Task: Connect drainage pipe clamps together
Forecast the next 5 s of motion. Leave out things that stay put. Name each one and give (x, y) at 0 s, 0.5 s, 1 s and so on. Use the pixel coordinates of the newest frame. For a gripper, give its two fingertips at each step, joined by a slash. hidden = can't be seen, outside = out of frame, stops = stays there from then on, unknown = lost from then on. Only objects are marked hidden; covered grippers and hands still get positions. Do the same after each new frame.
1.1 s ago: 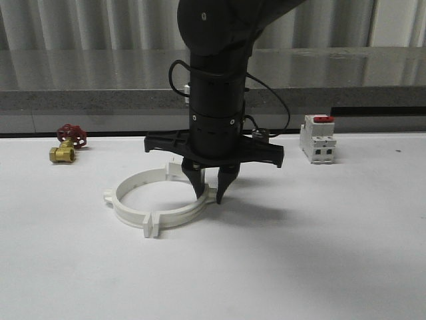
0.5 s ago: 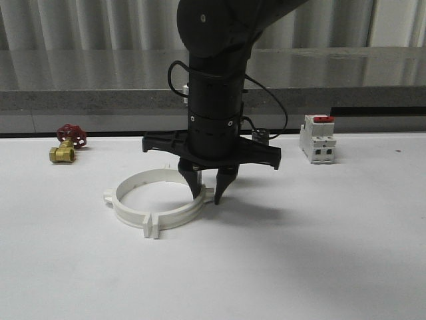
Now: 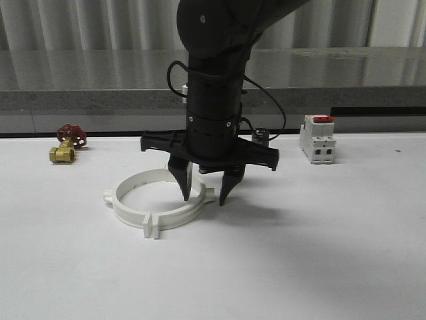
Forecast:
robot's right gripper: (191, 196)/(219, 201) (236, 98)/(267, 98) outside outside stops

